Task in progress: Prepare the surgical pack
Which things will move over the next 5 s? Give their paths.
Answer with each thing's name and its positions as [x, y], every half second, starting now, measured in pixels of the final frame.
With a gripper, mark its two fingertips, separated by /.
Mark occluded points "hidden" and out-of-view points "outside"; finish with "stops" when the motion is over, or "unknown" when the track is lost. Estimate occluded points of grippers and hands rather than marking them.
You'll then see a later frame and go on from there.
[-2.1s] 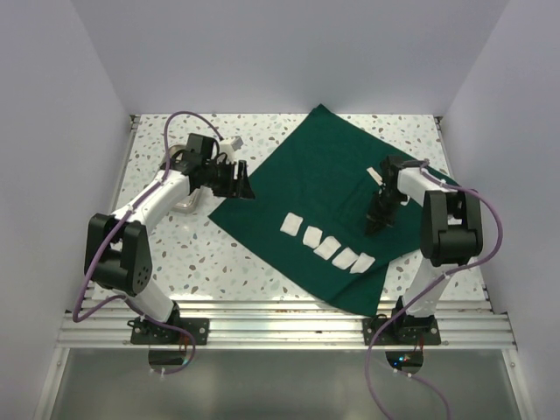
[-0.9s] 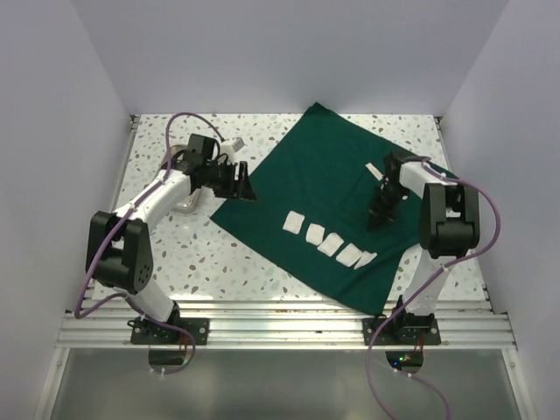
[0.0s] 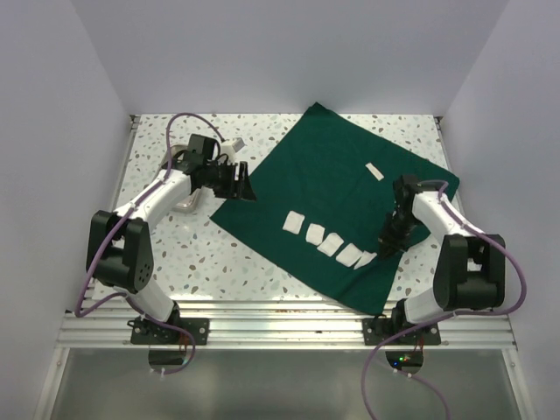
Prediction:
white gauze square: [365, 260] [364, 261] [367, 264] [367, 264] [367, 264] [365, 262] [359, 257] [353, 251] stops
robot's right gripper: [379, 258]/[379, 258] [376, 274]/[376, 274] [394, 280]/[394, 280] [368, 259]/[381, 269] [365, 268]/[373, 274] [368, 271]/[369, 272] [367, 255]/[367, 255] [351, 251]/[351, 251] [350, 254]/[350, 254] [350, 255]/[352, 258] [349, 258]/[357, 266]

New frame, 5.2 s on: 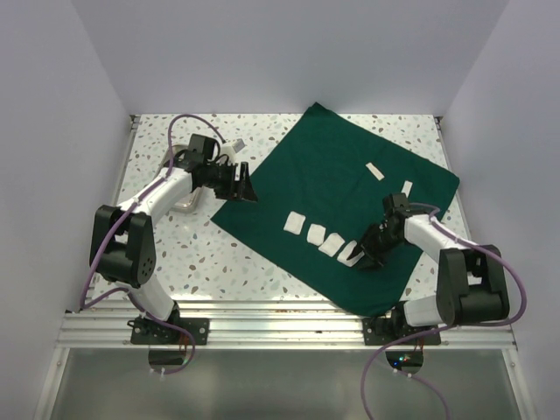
white gauze square: [351, 255] [350, 255] [350, 255] [350, 255] [349, 255] [348, 253] [349, 249] [349, 250] [346, 243] [328, 219] [297, 206]
white gauze square: [351, 254] [350, 254] [350, 254] [350, 254] [349, 254] [348, 252] [349, 249] [349, 249] [346, 242] [328, 218] [297, 205]
robot's left gripper: [243, 199]/[257, 199] [243, 199]/[257, 199] [243, 199]/[257, 199] [243, 199]/[257, 199] [243, 199]/[257, 199] [243, 199]/[257, 199] [245, 201]/[259, 201] [246, 208]/[260, 207] [246, 208]/[260, 207] [264, 214]/[274, 210] [285, 218]/[290, 215]
robot's right gripper: [348, 259]/[357, 267] [347, 261]/[353, 267] [348, 260]/[354, 266] [349, 257]/[355, 263] [350, 259]/[353, 262] [351, 259]/[352, 260] [353, 256]/[353, 256] [352, 255]/[354, 256] [353, 256]/[353, 256] [330, 218]/[330, 218] [303, 213]/[303, 213]

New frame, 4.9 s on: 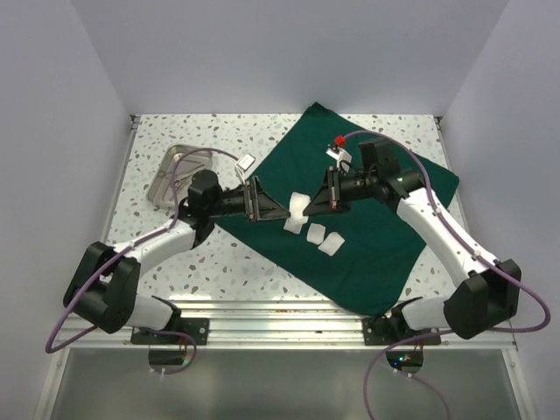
white gauze square: [299, 207] [288, 203] [277, 198] [240, 179] [202, 160] [197, 165] [195, 166] hidden hidden hidden hidden
white gauze square: [299, 207] [288, 202] [277, 198] [240, 179] [202, 160] [197, 165] [195, 166] hidden hidden hidden hidden
robot's left gripper: [284, 216]/[290, 213] [291, 214]/[292, 211] [282, 202]/[282, 202] [208, 149]/[208, 149] [196, 152]/[196, 152] [193, 168]/[198, 158] [184, 172]/[195, 159] [221, 197]/[238, 194] [220, 201]/[237, 199] [223, 202]/[241, 201] [225, 203]/[242, 202]
robot's right gripper: [305, 213]/[305, 213] [301, 214]/[301, 214] [293, 206]/[306, 211] [302, 216]/[324, 221] [305, 218]/[327, 224] [306, 219]/[329, 225] [313, 225]/[337, 231] [332, 241]/[346, 248] [333, 241]/[340, 245] stops

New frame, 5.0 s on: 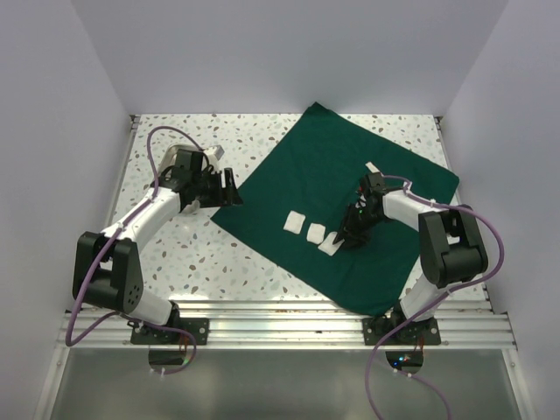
white gauze square: [331, 244] [330, 243] [329, 236] [325, 224] [315, 230] stops
robot's right gripper: [334, 242]/[342, 246] [338, 243]/[339, 244] [340, 232]/[340, 232] [323, 218]/[323, 218] [314, 223]/[314, 223] [311, 220]/[311, 220] [314, 221]/[314, 221] [319, 229]/[319, 229] [324, 230]/[324, 230] stops

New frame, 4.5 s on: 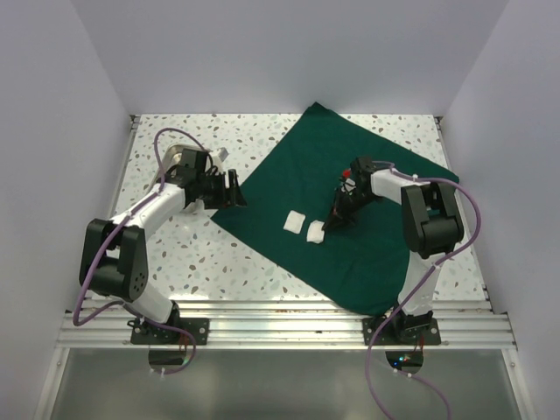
white gauze square: [316, 234] [316, 234] [316, 234] [316, 234] [316, 234] [316, 233] [316, 231] [307, 217] [294, 216] [293, 218] [294, 221]
white gauze square: [316, 232] [316, 232] [316, 232] [316, 232] [316, 232] [316, 231] [316, 230] [307, 216] [294, 214] [293, 217] [294, 220]
robot's right gripper: [324, 229]/[324, 229] [322, 226]/[325, 228] [320, 227]/[325, 230] [318, 232]/[324, 235] [317, 233]/[324, 237] [315, 234]/[322, 237] [319, 236]/[319, 236] [311, 218]/[311, 218] [297, 219]/[297, 219] [296, 220]/[296, 220] [296, 223]/[299, 225]

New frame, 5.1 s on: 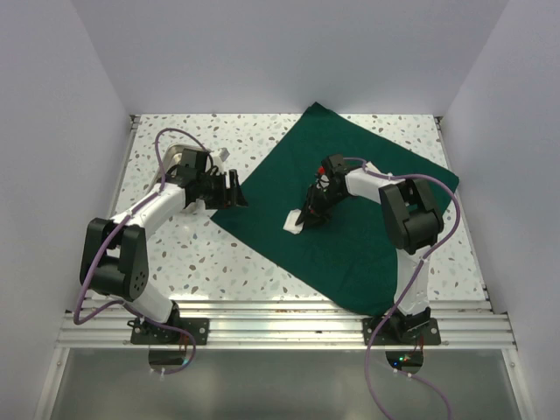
white gauze square: [294, 222] [294, 222] [293, 221] [292, 220] [291, 217] [284, 215] [262, 203] [232, 181] [202, 171] [193, 169] [193, 170]
white gauze square: [294, 221] [294, 221] [293, 220] [292, 220] [291, 216] [284, 214] [262, 202] [232, 181] [202, 171] [193, 169] [193, 170]
white gauze square: [294, 221] [294, 221] [293, 220] [292, 219] [291, 216] [284, 214] [262, 202] [232, 181] [202, 171] [193, 169] [193, 170]
robot's left gripper: [230, 206]/[247, 204] [231, 206]/[247, 204] [231, 206]/[247, 204] [231, 206]/[247, 204] [241, 205]/[256, 203] [266, 207]/[276, 211] [278, 212]/[281, 215] [227, 175]/[227, 175] [196, 171]/[196, 171] [193, 165]/[193, 165] [187, 172]/[195, 162]
robot's right gripper: [297, 224]/[301, 227] [298, 220]/[306, 223] [297, 220]/[304, 224] [295, 219]/[298, 220] [297, 218]/[297, 218] [285, 210]/[285, 210] [280, 211]/[280, 211] [295, 193]/[311, 198] [319, 190]/[336, 196] [320, 192]/[338, 200] [326, 190]/[343, 197]

